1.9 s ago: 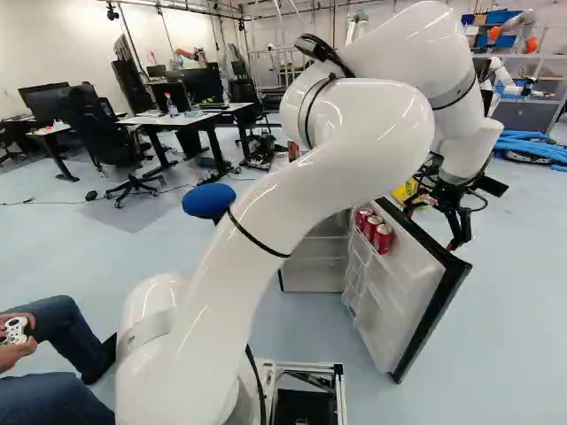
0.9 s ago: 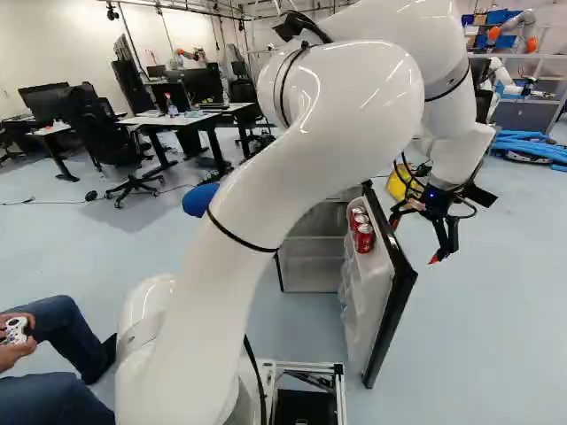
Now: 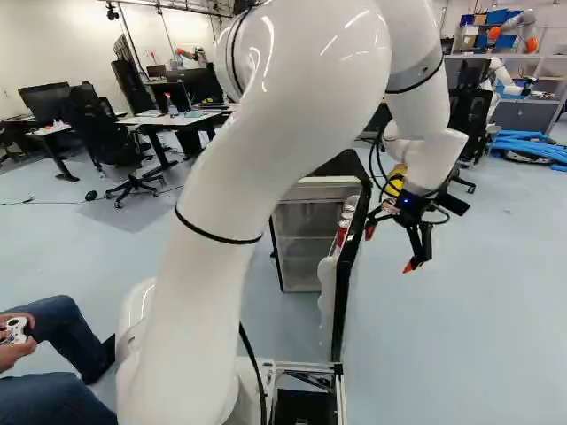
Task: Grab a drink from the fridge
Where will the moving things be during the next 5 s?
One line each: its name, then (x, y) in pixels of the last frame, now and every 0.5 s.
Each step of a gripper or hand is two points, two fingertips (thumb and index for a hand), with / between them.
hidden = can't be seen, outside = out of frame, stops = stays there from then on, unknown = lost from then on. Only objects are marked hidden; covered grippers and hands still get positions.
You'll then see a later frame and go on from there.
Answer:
black mini fridge door: (345, 278) (339, 275) (333, 272) (330, 270) (328, 269) (325, 267) (322, 262) (319, 257) (317, 251) (316, 246) (316, 244)
robot gripper: (368, 239)/(403, 272) (356, 243)/(391, 275) (345, 246)/(380, 278) (333, 249)/(368, 280) (321, 251)/(357, 281) (309, 251)/(346, 278) (299, 245)/(336, 267) (291, 235)/(327, 253) (283, 223)/(320, 237) (277, 213)/(314, 225) (275, 207)/(311, 218)

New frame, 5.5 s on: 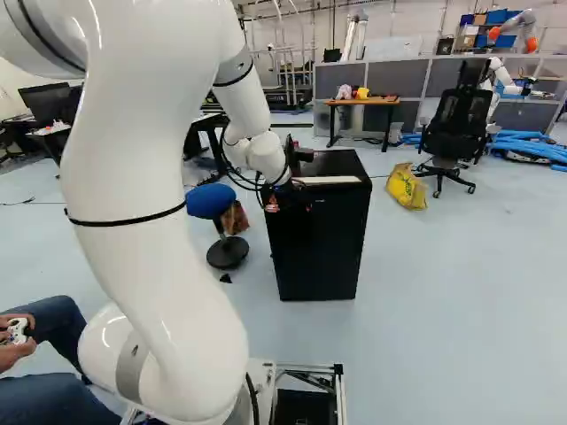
robot gripper: (272, 201)/(308, 211) (273, 199)/(309, 208) (274, 197)/(309, 206) (271, 201)/(307, 211) (273, 198)/(312, 205) (273, 182)/(311, 189) (271, 167)/(308, 171) (272, 155)/(307, 157) (276, 147)/(309, 148) (279, 144)/(311, 144) (281, 141)/(312, 141)

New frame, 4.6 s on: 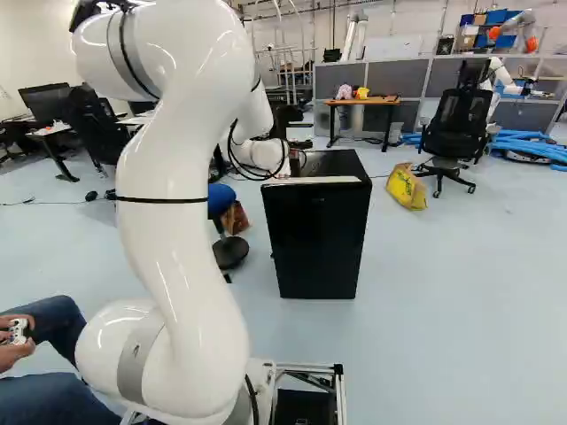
robot gripper: (280, 143)/(311, 143) (281, 141)/(312, 141) (283, 139)/(312, 139) (283, 143)/(312, 143) (282, 144)/(311, 144) (282, 145)/(311, 145) (282, 146)/(311, 146) (282, 148)/(309, 148) (284, 147)/(305, 147) (286, 145)/(300, 145) (285, 140)/(299, 139)

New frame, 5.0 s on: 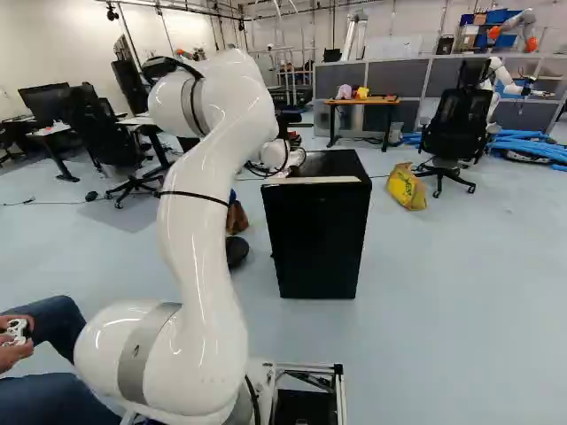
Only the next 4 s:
red soda can: (291, 142) (291, 135) (291, 135) (289, 135) (286, 136) (281, 142) (274, 151) (266, 168) (261, 184)
robot gripper: (285, 140)/(299, 139) (284, 134)/(299, 133) (284, 133)/(299, 132) (283, 134)/(297, 133) (279, 136)/(294, 135) (274, 140)/(290, 139) (266, 150)/(283, 150) (257, 166)/(276, 166) (251, 183)/(271, 183)
human hand on the left: (7, 327)/(33, 328) (8, 327)/(32, 328) (4, 294)/(12, 292) outside (23, 321)/(39, 321) (23, 327)/(37, 330) (5, 323)/(25, 316) outside outside
human hand on the right: (12, 338)/(32, 342) (15, 341)/(34, 342) (21, 336)/(34, 342) (15, 337)/(31, 342) (16, 337)/(30, 342) (14, 339)/(28, 343) (13, 339)/(27, 344) (12, 337)/(25, 342) (4, 347)/(17, 352)

